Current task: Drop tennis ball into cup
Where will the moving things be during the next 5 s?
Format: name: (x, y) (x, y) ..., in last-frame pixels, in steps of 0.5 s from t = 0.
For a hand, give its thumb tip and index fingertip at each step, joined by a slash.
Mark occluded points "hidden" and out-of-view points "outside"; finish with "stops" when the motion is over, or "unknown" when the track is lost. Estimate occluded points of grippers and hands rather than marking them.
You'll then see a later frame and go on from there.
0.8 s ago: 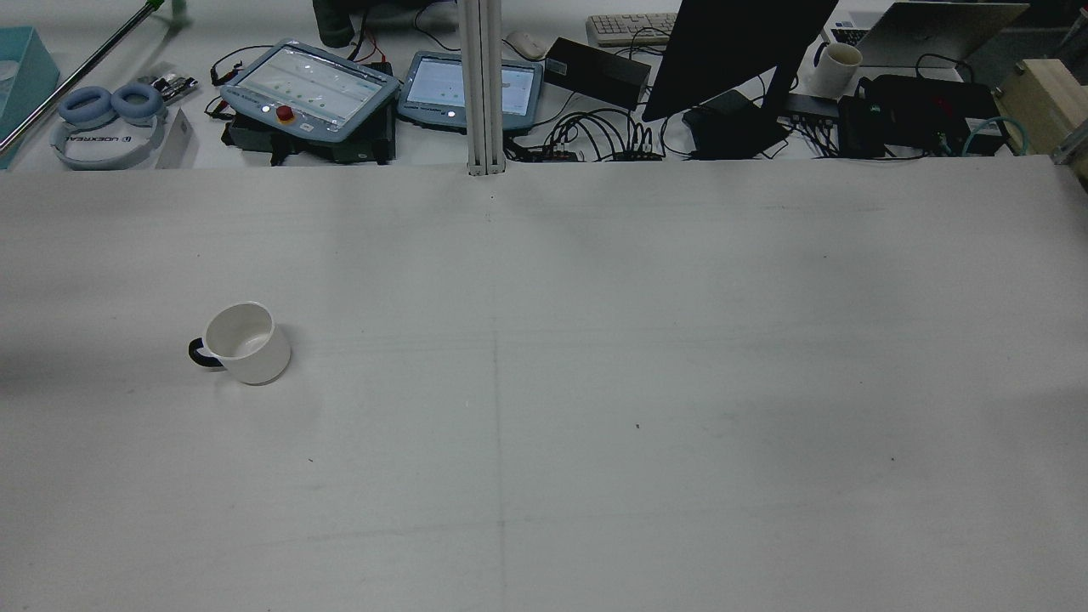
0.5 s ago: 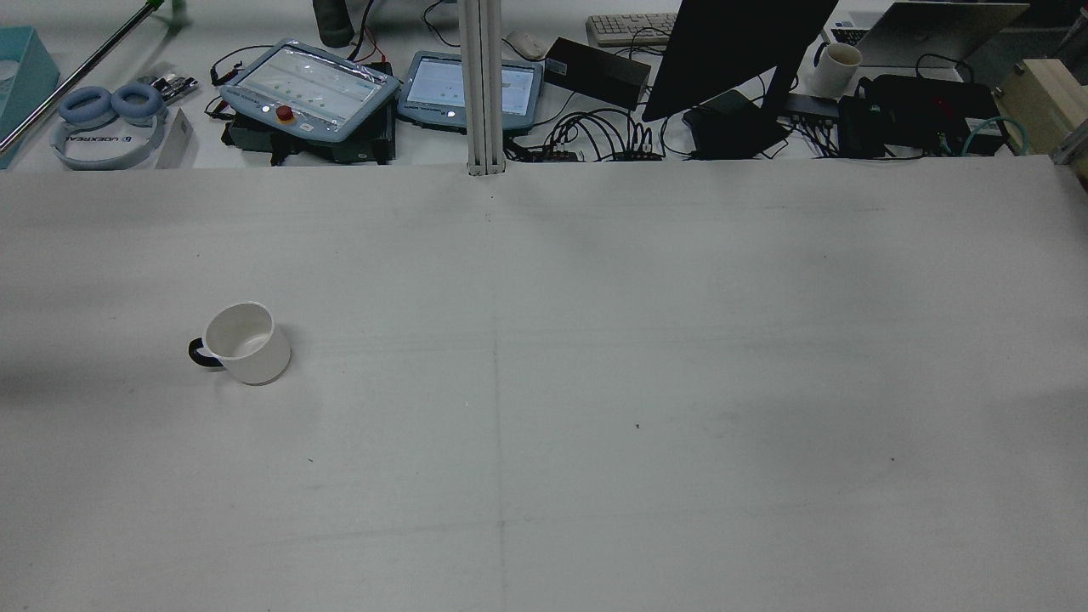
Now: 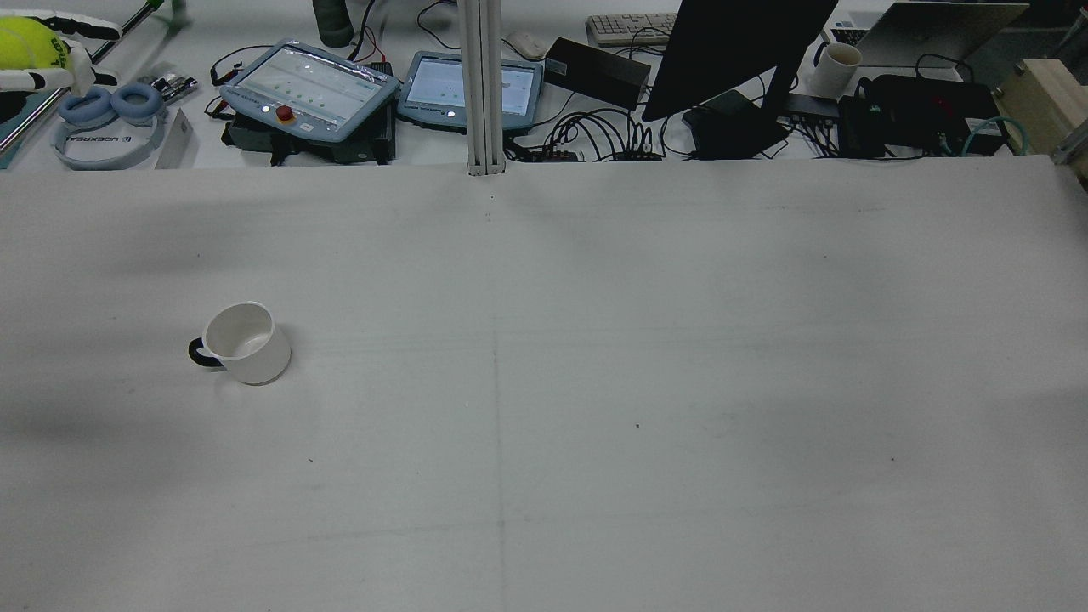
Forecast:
yellow tennis ball: (27, 48) (90, 121) (154, 187) (194, 220) (207, 234) (207, 239) (204, 242) (235, 292) (245, 338) stops
five-fingered robot hand: (70, 78)/(121, 32) (132, 149)/(182, 104) (193, 215)/(242, 168) (230, 249)/(279, 201) (243, 262)/(287, 205) (243, 267)/(279, 190) (240, 270)/(268, 180) (230, 259)/(261, 181) (228, 253)/(258, 184) (148, 115)/(208, 81) (43, 22)/(104, 15)

